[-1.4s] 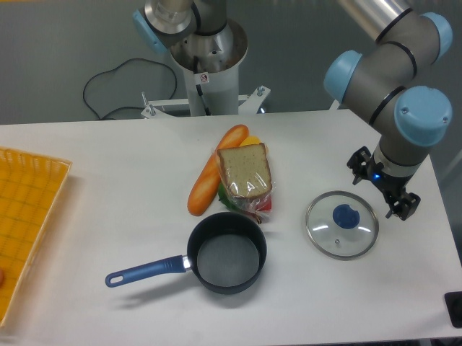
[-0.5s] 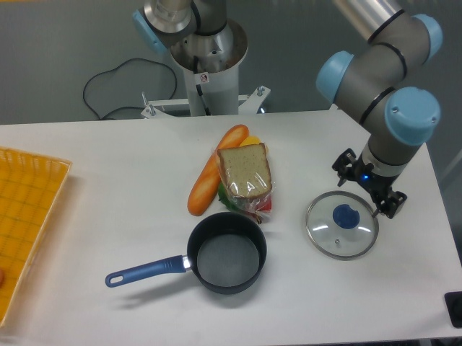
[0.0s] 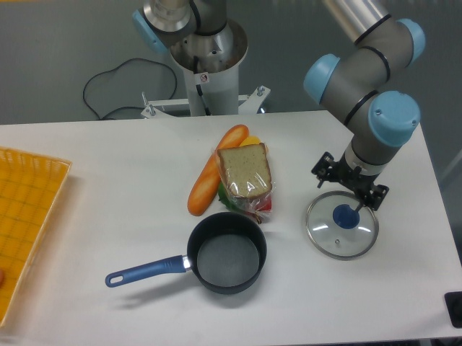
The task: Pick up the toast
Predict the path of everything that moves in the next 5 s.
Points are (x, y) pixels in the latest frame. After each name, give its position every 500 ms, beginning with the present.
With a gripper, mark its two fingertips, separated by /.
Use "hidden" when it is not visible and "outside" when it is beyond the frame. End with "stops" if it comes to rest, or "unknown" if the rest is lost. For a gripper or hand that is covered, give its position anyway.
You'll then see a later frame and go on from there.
gripper: (358, 207)/(323, 185) (337, 198)/(302, 180) (320, 193)/(287, 175) (316, 191)/(280, 179) (301, 192)/(264, 186) (289, 195)/(252, 191) (285, 200)/(248, 200) (284, 203)/(246, 204) (279, 207)/(242, 208) stops

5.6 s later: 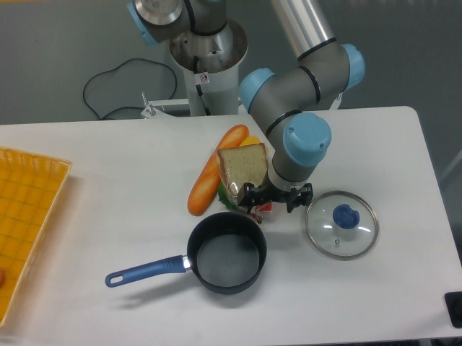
gripper: (288, 209)/(251, 209) (287, 210)/(251, 210) (285, 211)/(252, 211) (283, 212)/(252, 212) (281, 213)/(250, 212) (278, 213)/(253, 212) (276, 213)/(256, 212) (272, 212)/(261, 212) (268, 211)/(266, 211) (270, 210)/(270, 210) (275, 206)/(272, 206)

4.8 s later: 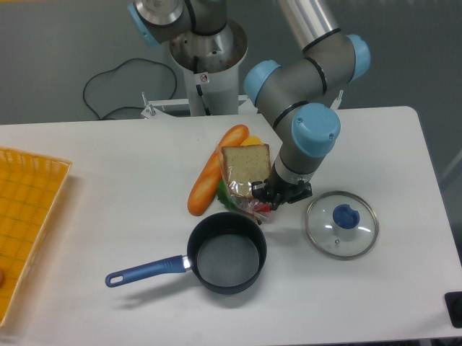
gripper: (273, 206)/(273, 206) (292, 204)/(271, 203) (318, 194)/(284, 193) (313, 201)/(280, 199) (316, 199)/(285, 195) (293, 209)/(264, 202) (293, 196)/(267, 191) (295, 185)/(271, 182) (283, 177)/(261, 174) (279, 177)/(260, 174) (272, 175)/(254, 171)

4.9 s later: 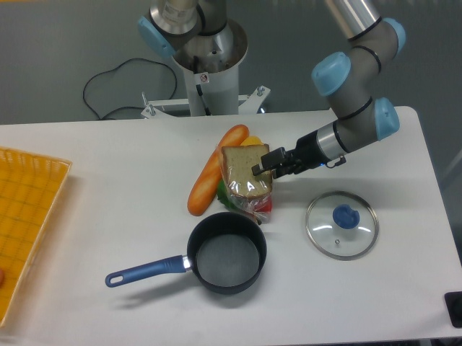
toast slice in clear plastic bag: (248, 176) (245, 177) (242, 177) (240, 178) (236, 180) (234, 181) (230, 181) (220, 177) (211, 172) (206, 171) (219, 171)
gripper: (273, 176)/(255, 173) (269, 171)/(255, 168) (267, 172)/(253, 169) (266, 172)/(254, 170) (261, 172)/(256, 171) (258, 173)/(258, 173) (250, 174)/(250, 174) (244, 167)/(243, 167) (231, 160)/(231, 159) (228, 161)/(227, 160) (238, 161)/(238, 161)

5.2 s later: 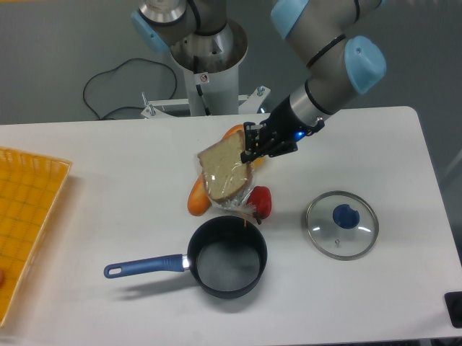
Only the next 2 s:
toast slice in clear plastic bag: (226, 171) (241, 174) (258, 182) (266, 193) (272, 197)
gripper: (247, 159)/(247, 159) (259, 160)/(259, 160) (279, 167)/(279, 167) (283, 178)/(283, 178) (289, 180)/(289, 180)

